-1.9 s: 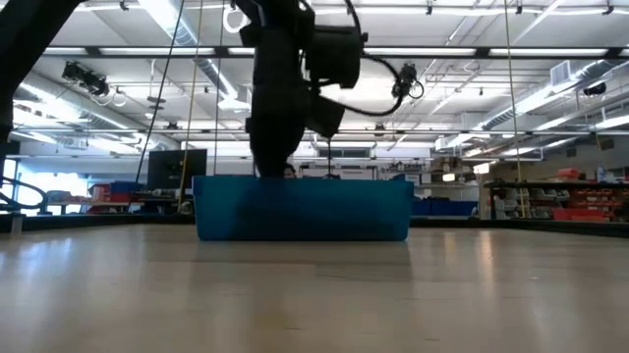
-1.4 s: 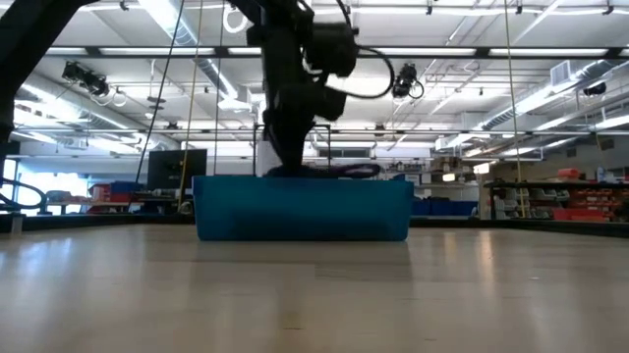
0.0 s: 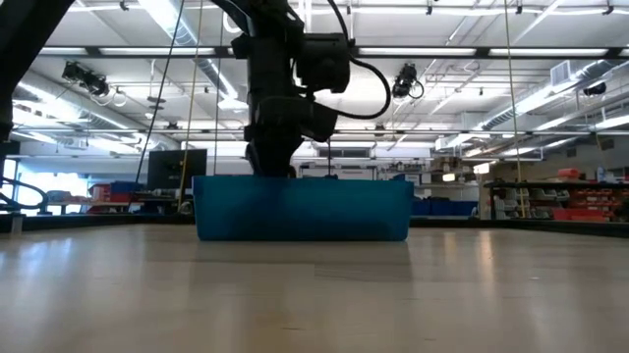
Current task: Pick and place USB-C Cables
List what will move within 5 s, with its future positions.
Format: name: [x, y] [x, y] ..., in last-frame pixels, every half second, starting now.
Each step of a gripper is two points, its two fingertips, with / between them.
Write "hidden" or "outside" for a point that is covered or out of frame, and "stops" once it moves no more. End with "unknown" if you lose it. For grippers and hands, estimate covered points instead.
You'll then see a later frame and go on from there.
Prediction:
robot's left gripper: [275, 204]/[278, 202] [288, 169]/[292, 167] [279, 183]/[284, 181] [270, 210]/[273, 213] [276, 225]/[279, 227] [280, 230]/[280, 230] [329, 181]/[330, 181] [291, 211]/[291, 211] [305, 210]/[306, 210] [301, 182]/[304, 182] [304, 163]/[304, 163]

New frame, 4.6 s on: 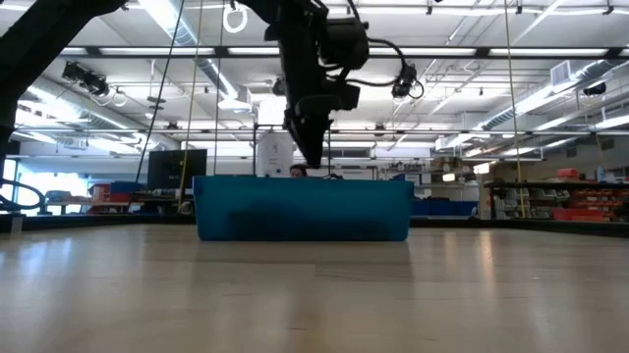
blue plastic bin: [303, 208] [303, 208] [303, 208] [310, 209] [326, 209] [329, 208] [329, 208] [329, 208] [329, 208] [329, 208] [323, 208]
robot's left gripper: [311, 170]/[314, 171] [303, 164]/[303, 164] [298, 191]/[298, 191] [308, 210]/[308, 210] [339, 203]/[339, 203] [348, 201]/[348, 201] [364, 188]/[364, 188] [302, 157]/[302, 157] [266, 169]/[266, 169] [260, 183]/[260, 183] [218, 212]/[218, 212]

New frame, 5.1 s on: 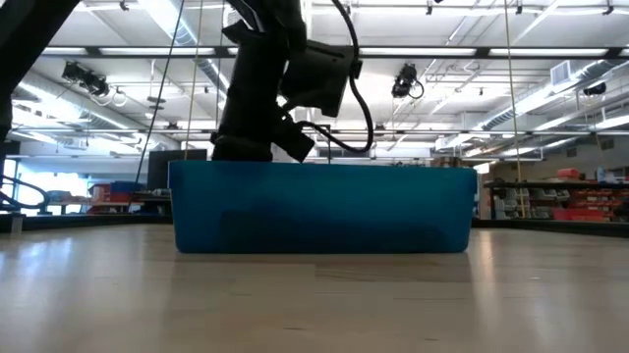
blue plastic bin: [321, 208] [307, 209] [307, 209] [307, 209] [307, 209] [307, 209] [307, 209] [307, 209] [307, 209] [309, 208] [321, 205]
robot's left gripper: [222, 212]/[222, 212] [235, 208]/[235, 208] [338, 116]/[338, 116] [395, 60]/[396, 60] [305, 23]/[305, 23] outside outside outside stops
robot's right gripper: outside/[433, 1] outside/[434, 1] [444, 5]/[445, 8] [445, 5]/[446, 7] [444, 5]/[445, 7] [443, 2]/[444, 3] [411, 50]/[411, 50] [379, 114]/[379, 114] [392, 155]/[392, 155] [411, 180]/[411, 180] [416, 189]/[416, 189]

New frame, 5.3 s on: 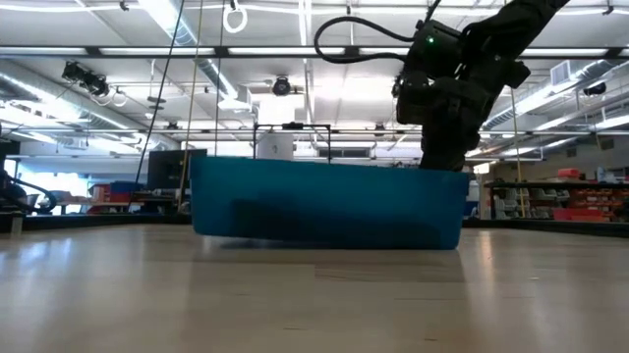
robot's left gripper: outside [161, 1]/[161, 1] [154, 51]/[154, 51] [156, 82]/[157, 81] [157, 75]/[158, 75] [156, 91]/[158, 91] [158, 109]/[160, 108] [153, 125]/[155, 123] [159, 128]/[161, 126] [158, 129]/[160, 128] [166, 151]/[168, 149]
robot's right gripper: [419, 194]/[419, 194] [366, 95]/[366, 95] [401, 16]/[401, 17] outside outside outside [533, 2]/[533, 5] [488, 50]/[488, 53] [478, 78]/[478, 80] [475, 106]/[474, 108] [474, 109]/[474, 111]

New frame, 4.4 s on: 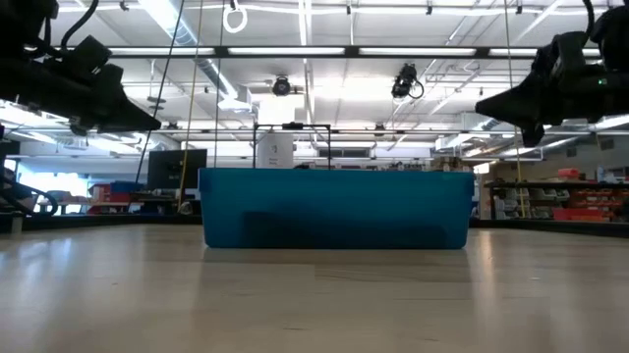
robot's left gripper: [158, 129]/[160, 128] [162, 145]/[165, 144] [177, 138]/[178, 136] [177, 137]/[178, 135] [182, 123]/[182, 122] [182, 107]/[182, 107] [172, 98]/[170, 97] [165, 98]/[163, 98] [165, 99]/[163, 99] [166, 93]/[164, 93] [166, 92]/[164, 92]
robot's right gripper: [475, 110]/[474, 112] [474, 110]/[474, 112] [473, 102]/[473, 104] [473, 100]/[473, 102] [478, 102]/[477, 104] [477, 97]/[476, 99] [478, 103]/[477, 104] stops

